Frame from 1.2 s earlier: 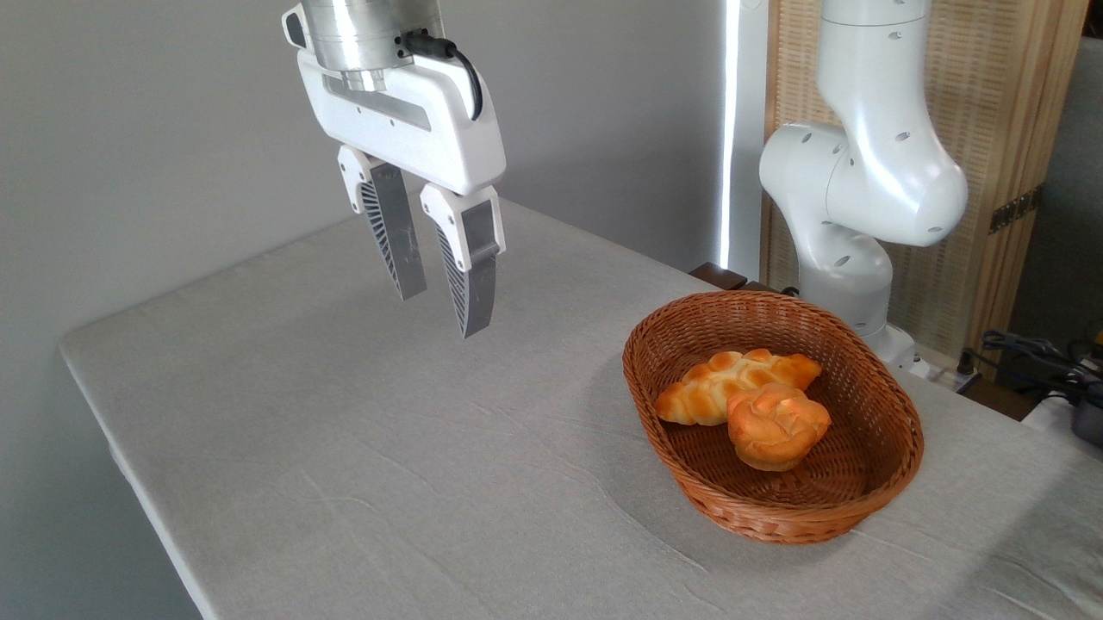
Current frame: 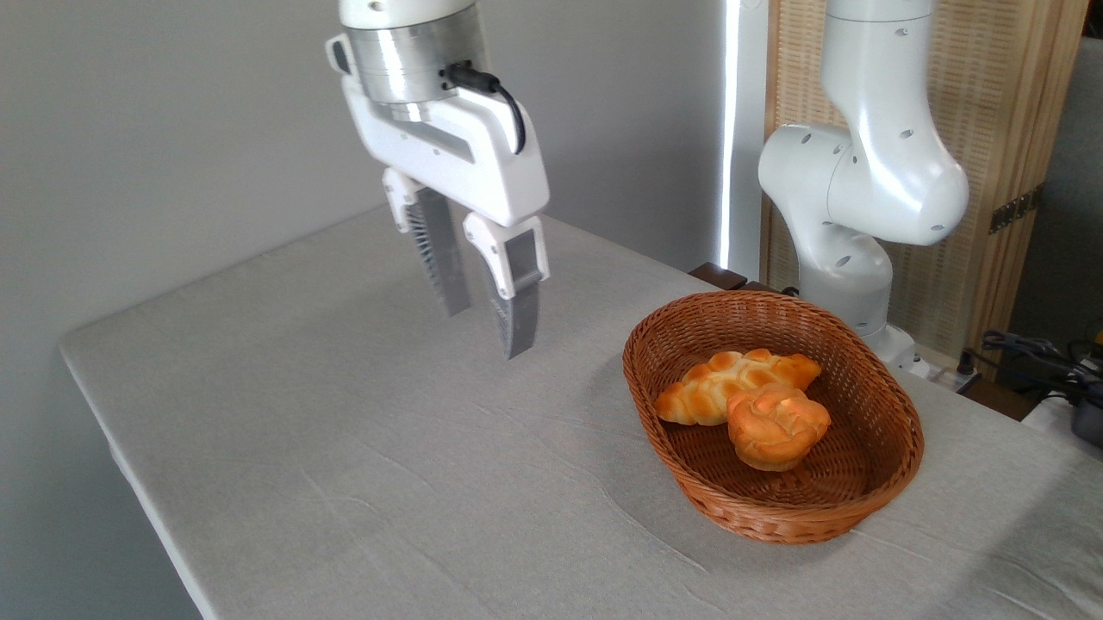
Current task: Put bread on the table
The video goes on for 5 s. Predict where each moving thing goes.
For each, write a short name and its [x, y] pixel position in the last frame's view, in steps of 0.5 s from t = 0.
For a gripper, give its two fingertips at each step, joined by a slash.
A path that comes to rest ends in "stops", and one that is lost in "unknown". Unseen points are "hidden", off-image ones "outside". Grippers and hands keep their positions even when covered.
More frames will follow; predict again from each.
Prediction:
round orange muffin: [777, 427] [777, 427] [777, 427] [777, 428] [775, 432] [773, 434] [768, 433] [766, 431] [736, 406] [586, 357] [379, 351]
white robot gripper with gray fingers: [458, 312]/[519, 353] [632, 308]/[683, 365] [739, 351]/[779, 417] [775, 385]/[810, 454] [771, 402]/[804, 466] [765, 407]/[798, 469] [759, 408]/[789, 467] [760, 419]/[779, 458] [735, 403]/[744, 424] [588, 347]/[597, 367] [380, 342]/[390, 358]

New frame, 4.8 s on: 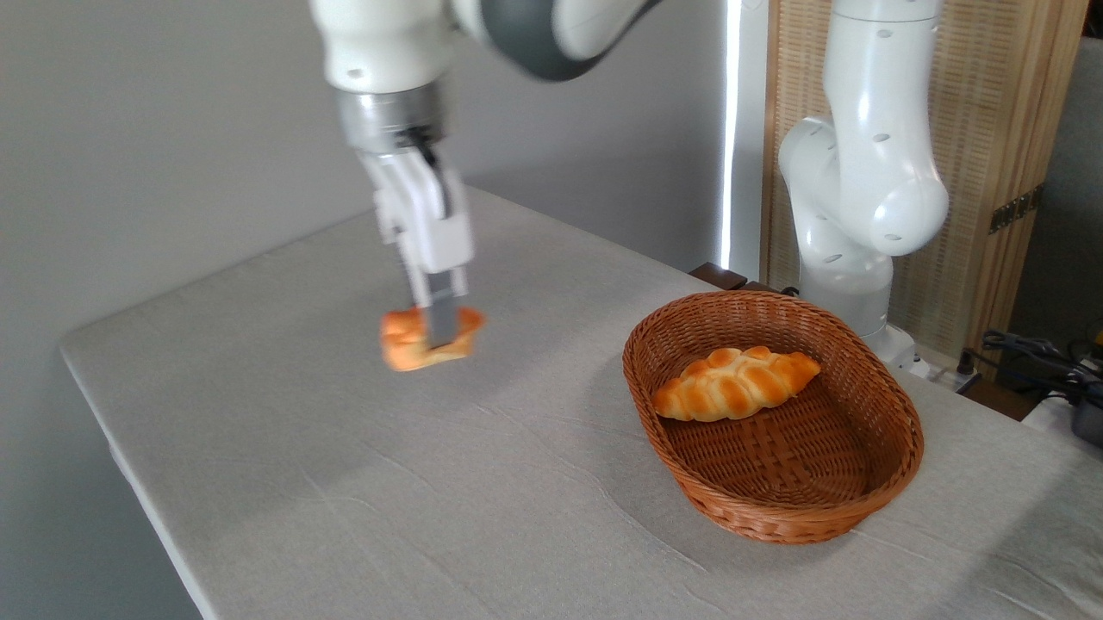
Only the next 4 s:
round orange muffin: [431, 338] [352, 375] [351, 400] stops
white robot gripper with gray fingers: [433, 325]/[443, 344] [352, 353]/[368, 375] [337, 344]/[364, 382] [339, 302]/[375, 349] [377, 270]/[426, 317] [391, 272]/[446, 316] [396, 281]/[453, 321] [400, 288]/[459, 326] [403, 291]/[460, 327]

